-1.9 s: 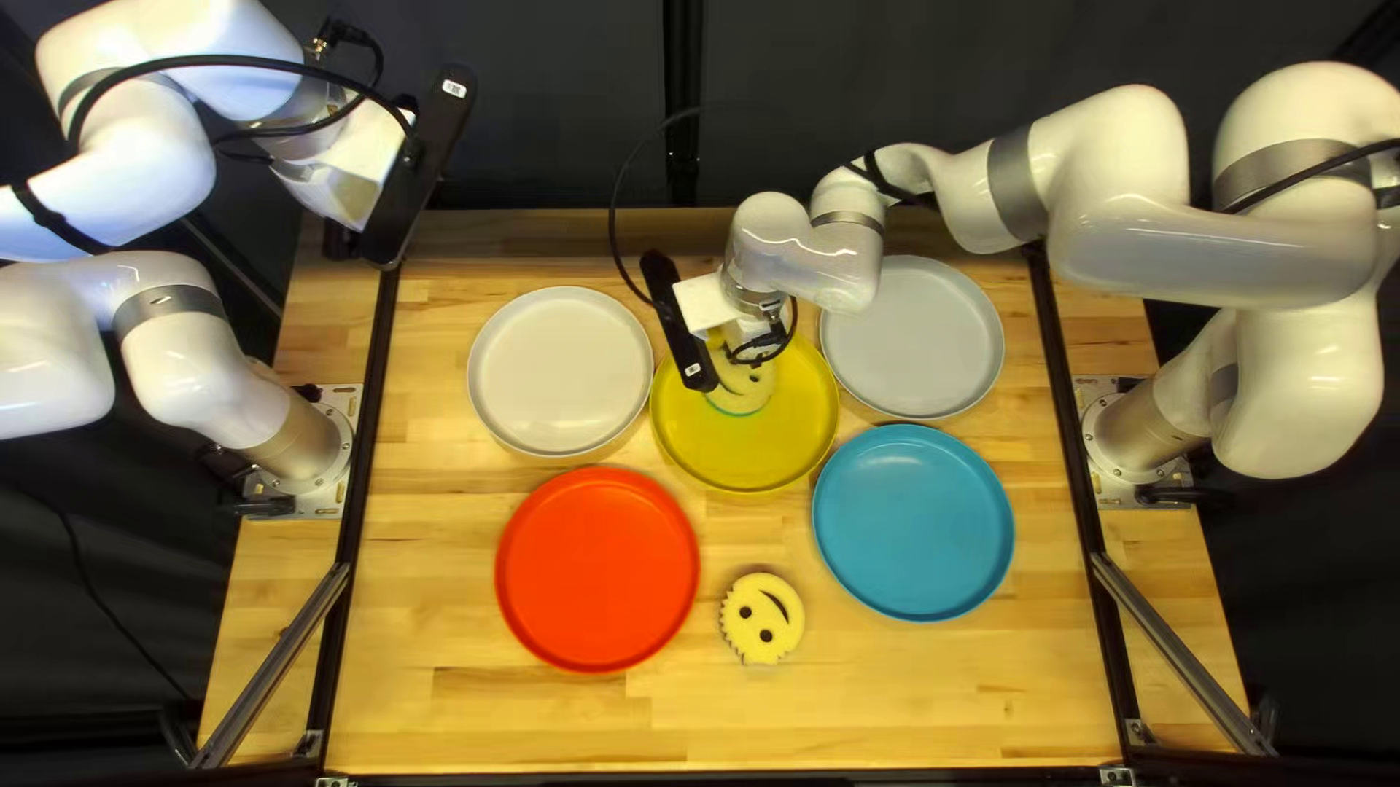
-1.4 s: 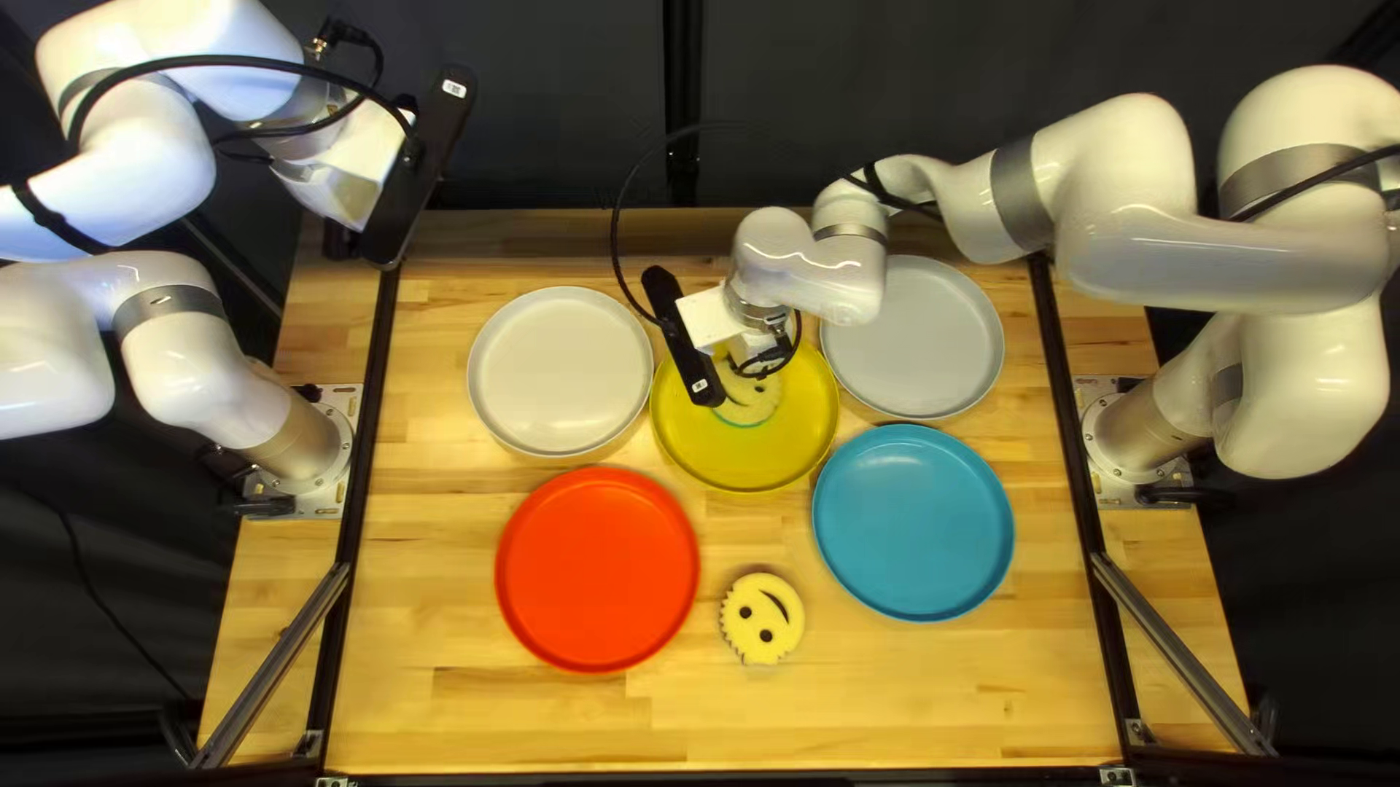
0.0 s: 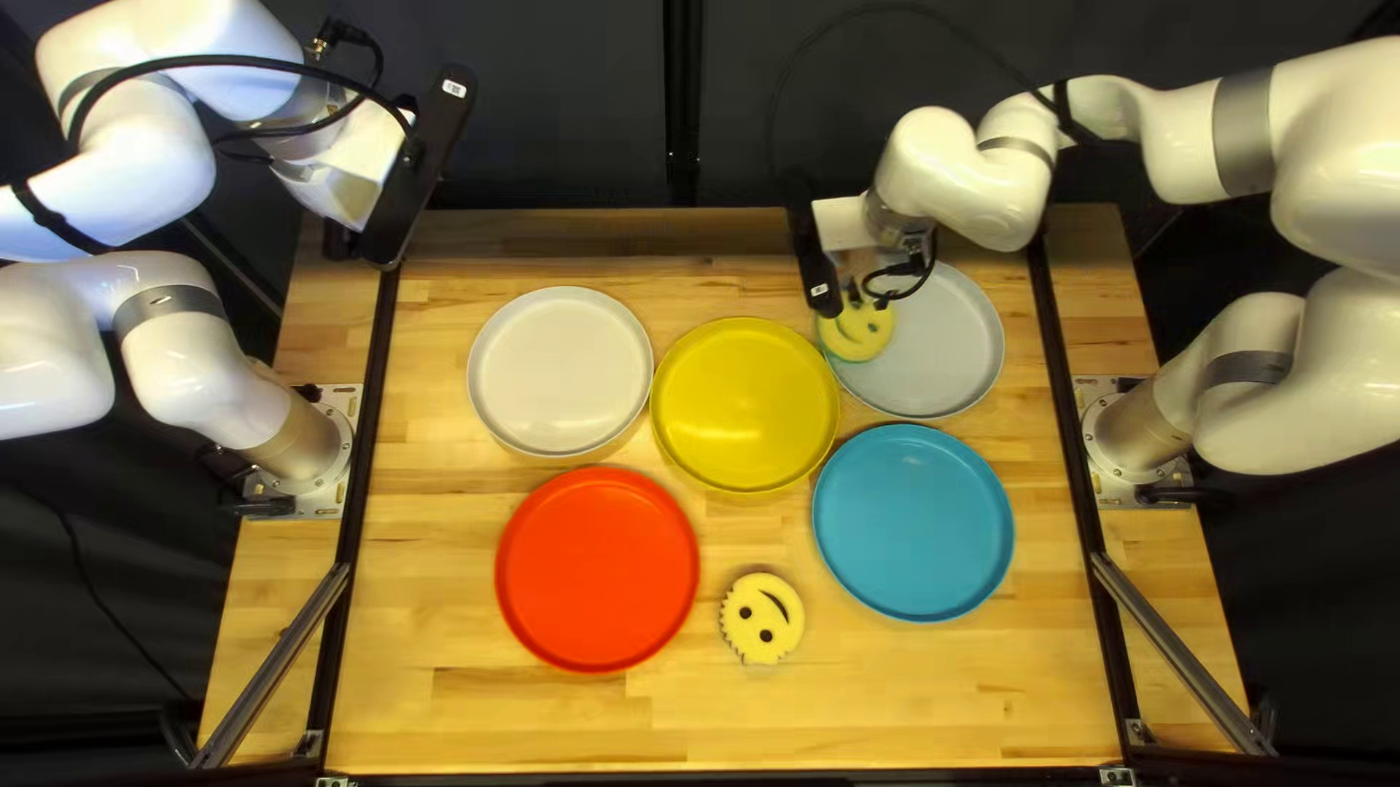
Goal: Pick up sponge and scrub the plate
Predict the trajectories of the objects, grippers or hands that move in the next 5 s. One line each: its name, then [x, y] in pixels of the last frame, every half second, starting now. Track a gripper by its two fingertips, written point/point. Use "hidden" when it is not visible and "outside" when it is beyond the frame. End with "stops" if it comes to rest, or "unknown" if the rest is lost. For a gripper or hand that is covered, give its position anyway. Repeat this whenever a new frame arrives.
yellow and green smiley sponge: [855, 328] [877, 329] [889, 336] [887, 347] [886, 352] [887, 359] [887, 360] [882, 327] [897, 346] [912, 367] [908, 331]
robot's right gripper: [865, 292]/[865, 292] [899, 296]/[899, 296] [896, 299]/[896, 299] [901, 316]/[901, 316] [885, 304]/[885, 304] [881, 293]/[881, 293] [895, 332]/[895, 332] [888, 293]/[888, 293] [898, 292]/[898, 292] [920, 335]/[920, 335] [913, 290]/[913, 290]

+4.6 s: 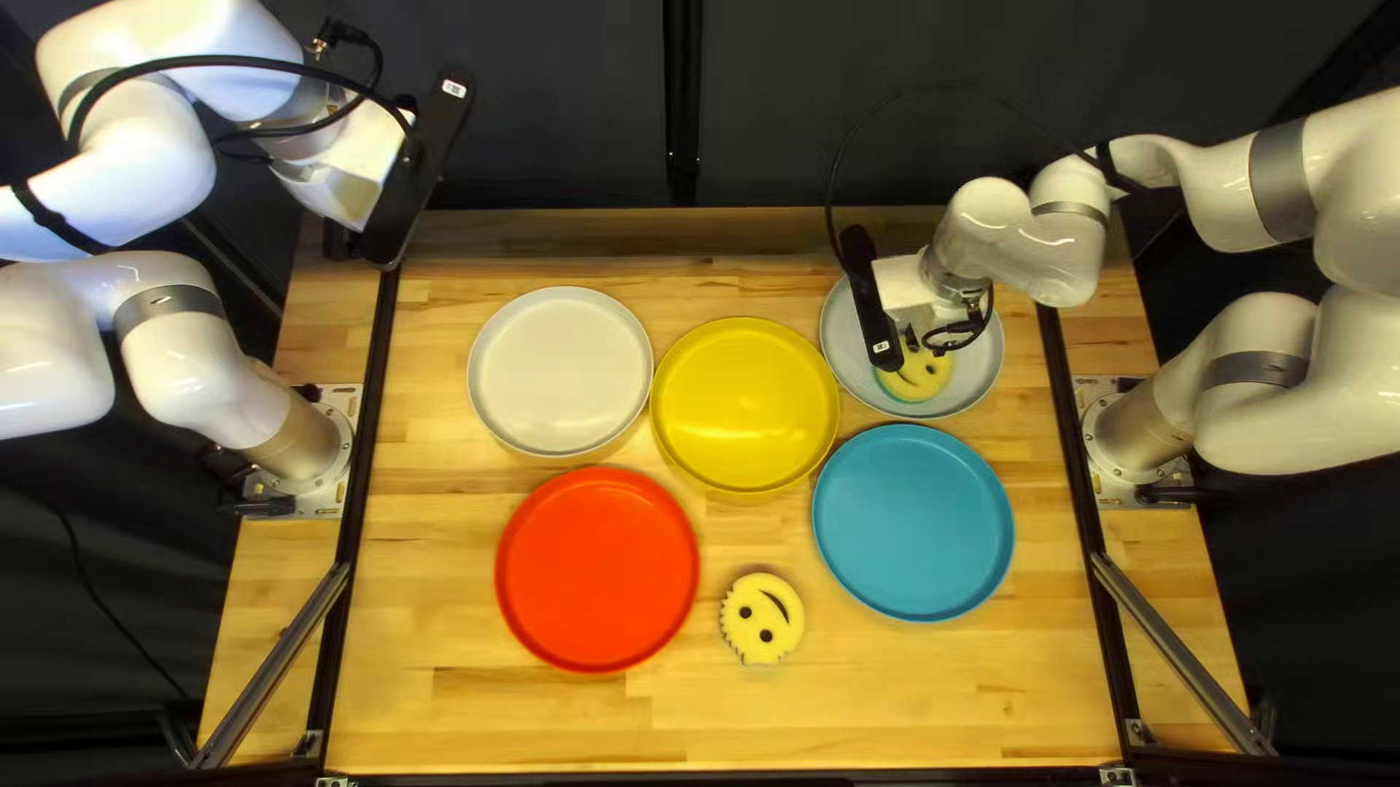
yellow and green smiley sponge: [914, 369] [908, 329] [913, 327] [927, 340] [927, 321] [945, 337] [942, 327] [934, 315] [951, 347] [920, 365] [894, 369]
robot's right gripper: [920, 336]/[920, 336] [911, 284]/[911, 284] [921, 292]/[921, 292] [941, 325]/[941, 325] [932, 277]/[932, 277] [953, 303]/[953, 303] [952, 298]/[952, 298] [942, 279]/[942, 279] [961, 316]/[961, 316] [922, 331]/[922, 331] [894, 337]/[894, 337]

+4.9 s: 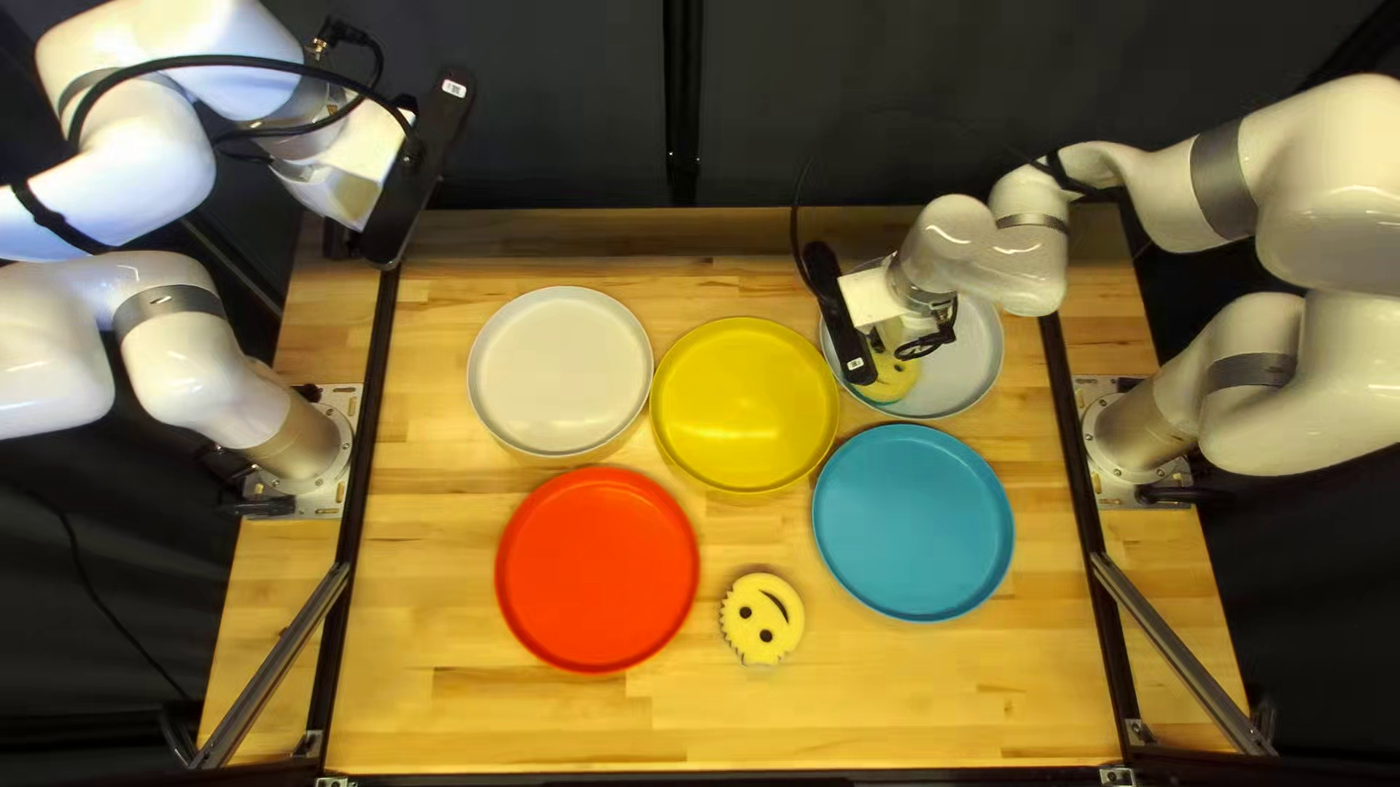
yellow and green smiley sponge: [882, 372] [931, 362] [919, 351] [895, 344] [920, 340] [918, 333] [885, 325] [921, 323] [929, 319] [928, 310] [926, 302]
robot's right gripper: [885, 337]/[885, 337] [935, 330]/[935, 330] [936, 325]/[936, 325] [884, 310]/[884, 310] [938, 308]/[938, 308] [928, 301]/[928, 301] [881, 291]/[881, 291] [933, 290]/[933, 290] [921, 288]/[921, 288] [889, 281]/[889, 281] [936, 274]/[936, 274]

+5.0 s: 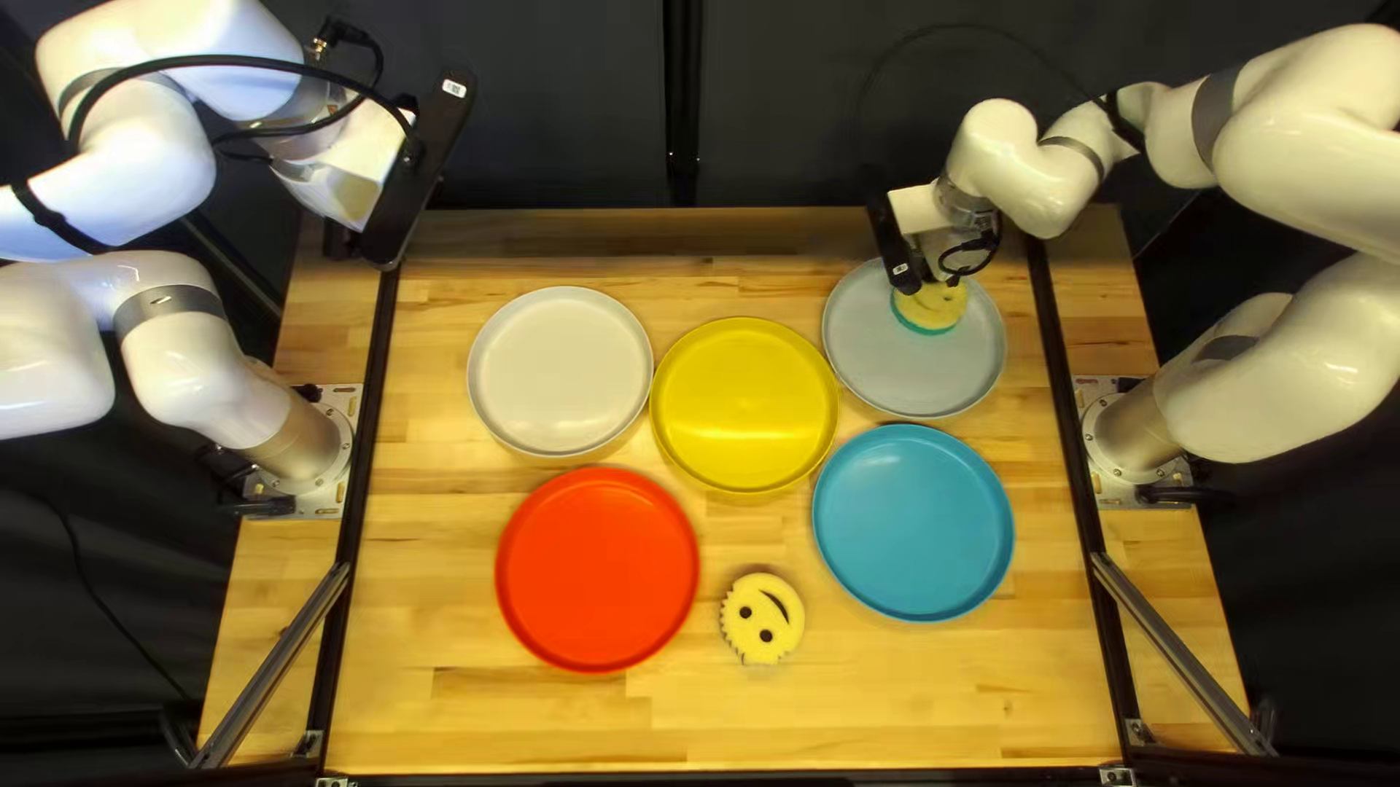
yellow and green smiley sponge: [927, 302] [904, 308] [888, 326] [928, 333] [918, 338] [901, 344] [932, 351] [927, 355] [896, 356] [892, 405] [892, 431]
robot's right gripper: [934, 275]/[934, 275] [910, 279]/[910, 279] [893, 294]/[893, 294] [947, 303]/[947, 303] [925, 307]/[925, 307] [894, 311]/[894, 311] [950, 315]/[950, 315] [926, 324]/[926, 324] [904, 314]/[904, 314] [896, 370]/[896, 370] [896, 372]/[896, 372]

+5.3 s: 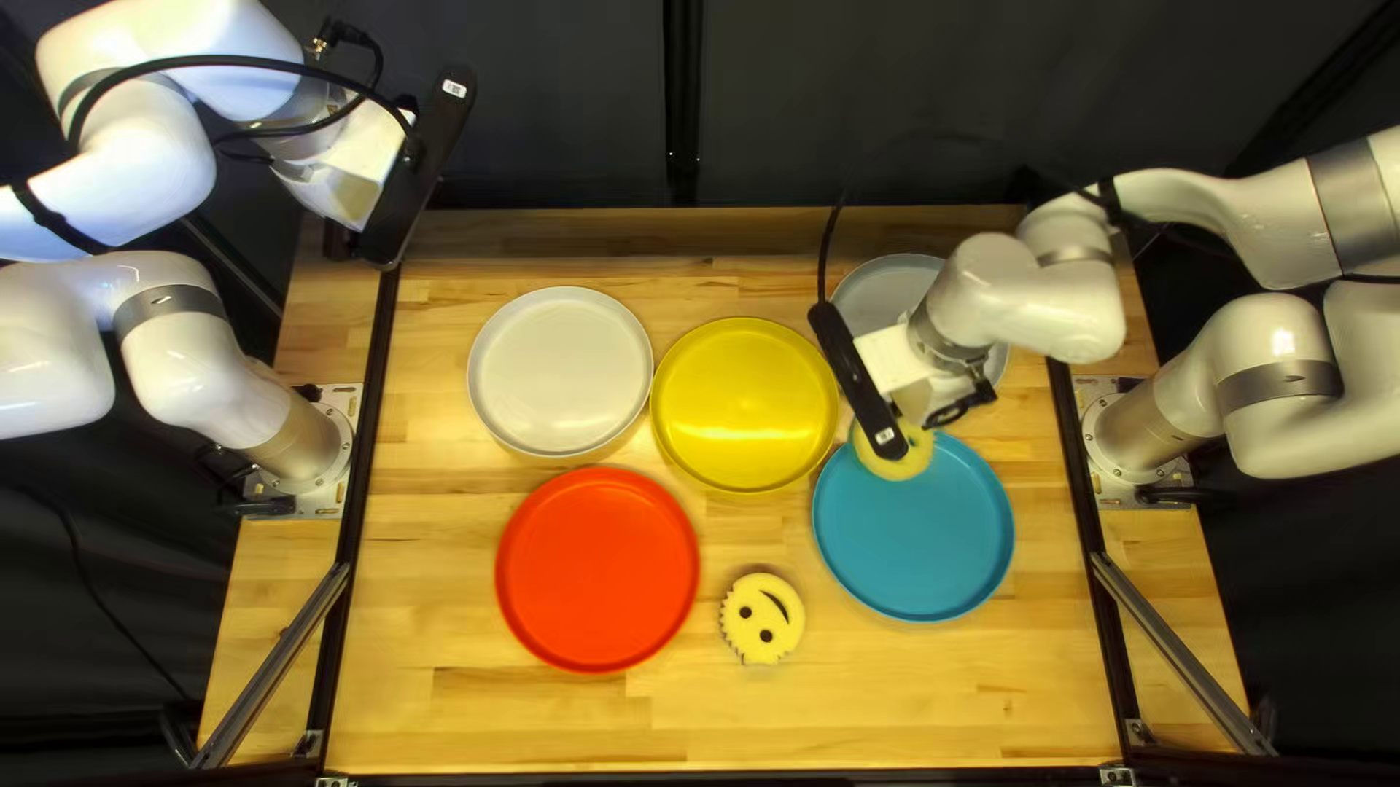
yellow and green smiley sponge: [892, 446] [916, 507] [917, 514] [901, 524] [885, 534] [882, 546] [928, 555] [921, 542] [933, 530] [945, 518] [948, 512]
robot's right gripper: [894, 406]/[894, 406] [914, 469]/[914, 469] [915, 476]/[915, 476] [921, 517]/[921, 517] [884, 513]/[884, 513] [870, 510]/[870, 510] [924, 520]/[924, 520] [891, 504]/[891, 504] [870, 475]/[870, 475] [928, 479]/[928, 479] [925, 473]/[925, 473]

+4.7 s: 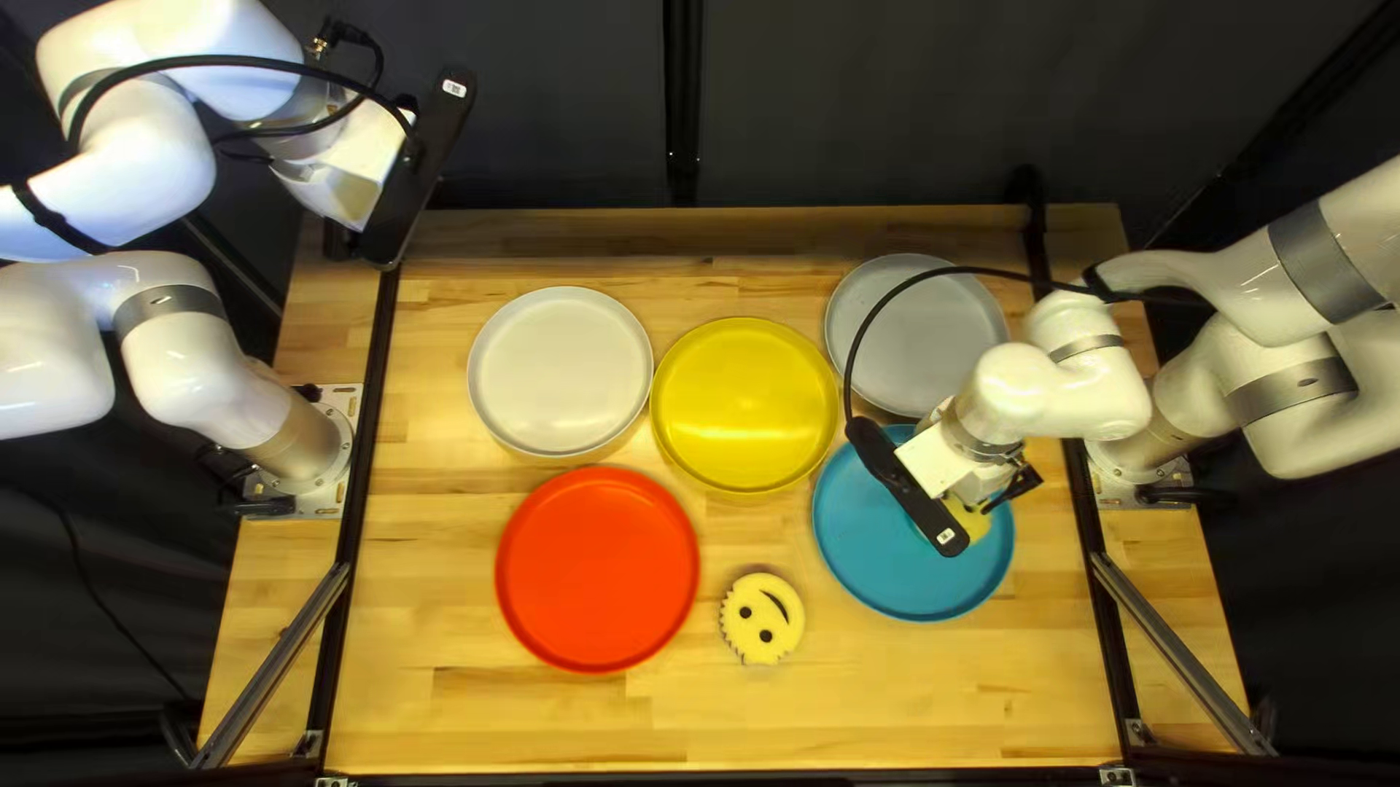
yellow and green smiley sponge: [949, 514] [948, 510] [946, 507] [930, 495] [911, 479] [942, 487] [921, 498] [887, 499] [929, 498] [929, 504] [917, 510]
robot's right gripper: [943, 480]/[943, 480] [903, 464]/[903, 464] [904, 462]/[904, 462] [940, 461]/[940, 461] [891, 441]/[891, 441] [935, 452]/[935, 452] [922, 463]/[922, 463] [873, 460]/[873, 460] [923, 464]/[923, 464] [931, 468]/[931, 468] [862, 468]/[862, 468]

